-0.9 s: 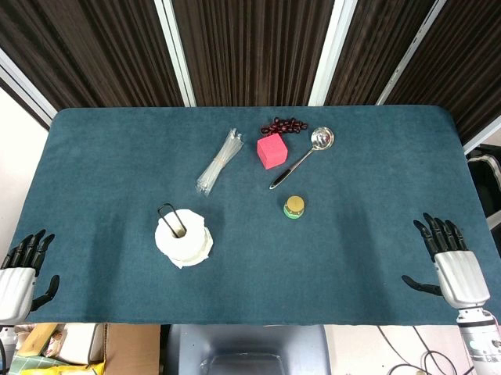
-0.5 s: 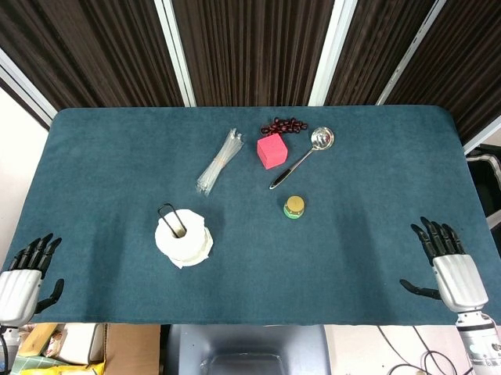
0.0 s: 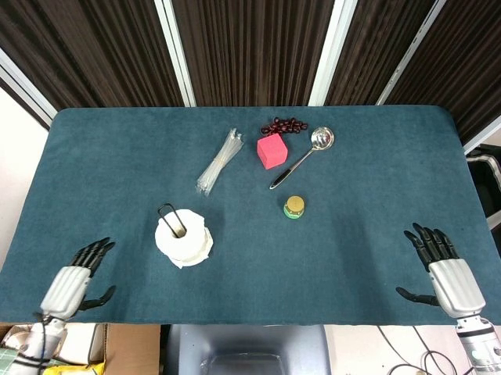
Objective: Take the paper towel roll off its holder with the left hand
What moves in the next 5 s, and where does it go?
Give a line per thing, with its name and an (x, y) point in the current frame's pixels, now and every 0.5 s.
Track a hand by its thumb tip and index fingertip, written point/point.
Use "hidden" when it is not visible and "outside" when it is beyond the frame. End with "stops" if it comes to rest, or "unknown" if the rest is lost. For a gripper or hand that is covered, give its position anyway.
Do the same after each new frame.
white paper towel roll: (184, 238) (184, 238) (187, 238) (201, 236) (202, 237) (192, 222) (155, 201) (106, 199) (99, 222) (102, 237) (95, 241)
black wire towel holder: (184, 237) (184, 237) (187, 237) (202, 235) stops
left robot hand: (114, 288)/(114, 244) (152, 270)/(146, 227) (175, 268)/(166, 226) (194, 262)/(182, 221) (197, 255)/(187, 218) (187, 246)/(178, 204) (149, 237)/(137, 183) (106, 231)/(86, 184) (101, 242)/(82, 207) (103, 253)/(84, 222) (86, 260)/(67, 221)

